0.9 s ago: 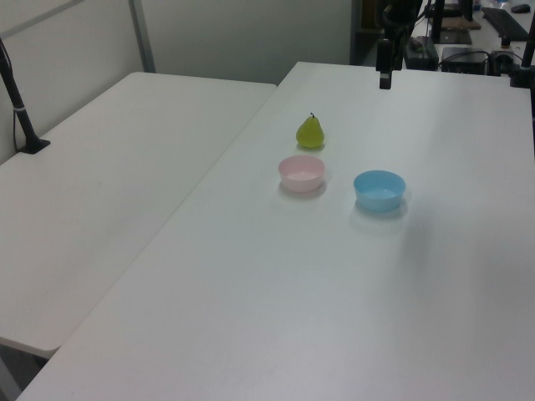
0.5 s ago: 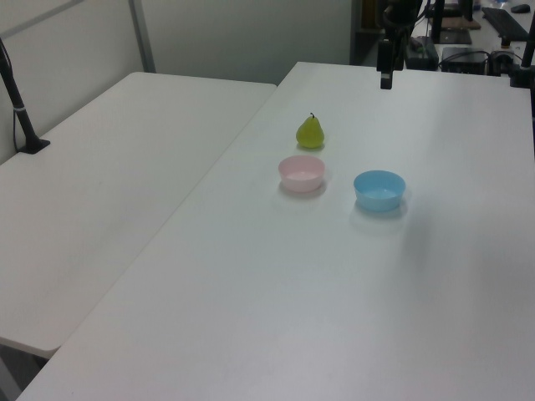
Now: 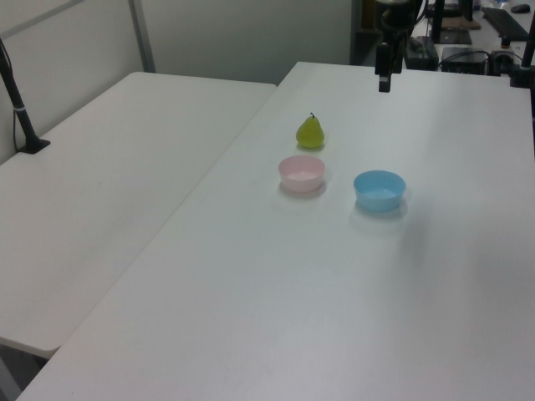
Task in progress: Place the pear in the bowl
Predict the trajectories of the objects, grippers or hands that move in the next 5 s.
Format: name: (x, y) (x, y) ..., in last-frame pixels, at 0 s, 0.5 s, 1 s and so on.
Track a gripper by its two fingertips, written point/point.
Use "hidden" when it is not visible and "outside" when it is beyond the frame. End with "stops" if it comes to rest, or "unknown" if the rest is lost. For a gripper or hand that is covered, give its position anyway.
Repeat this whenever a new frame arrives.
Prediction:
green pear: (310, 134) (310, 134) (310, 134) (310, 134) (310, 134) (310, 134) (310, 131) (308, 115) (307, 108) (300, 127) (300, 150)
gripper: (396, 74)/(385, 91) (371, 81)/(358, 97) (353, 86)/(336, 100) (334, 98)/(317, 112) (325, 113)/(308, 126) (320, 128)/(305, 142) (316, 132)/(304, 142) (313, 112)/(301, 123) (316, 103)/(304, 113) (303, 124)/(291, 135) (306, 150)/(294, 164)

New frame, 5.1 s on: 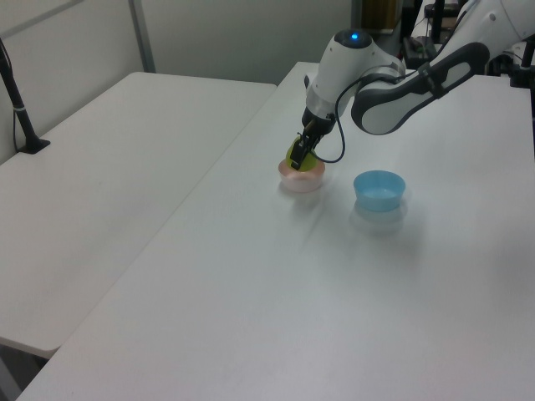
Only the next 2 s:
green pear: (301, 155) (304, 165) stops
gripper: (307, 154)/(295, 168) (309, 153)/(293, 172) (315, 126)/(297, 144) (338, 99)/(318, 118) (370, 78)/(354, 96)

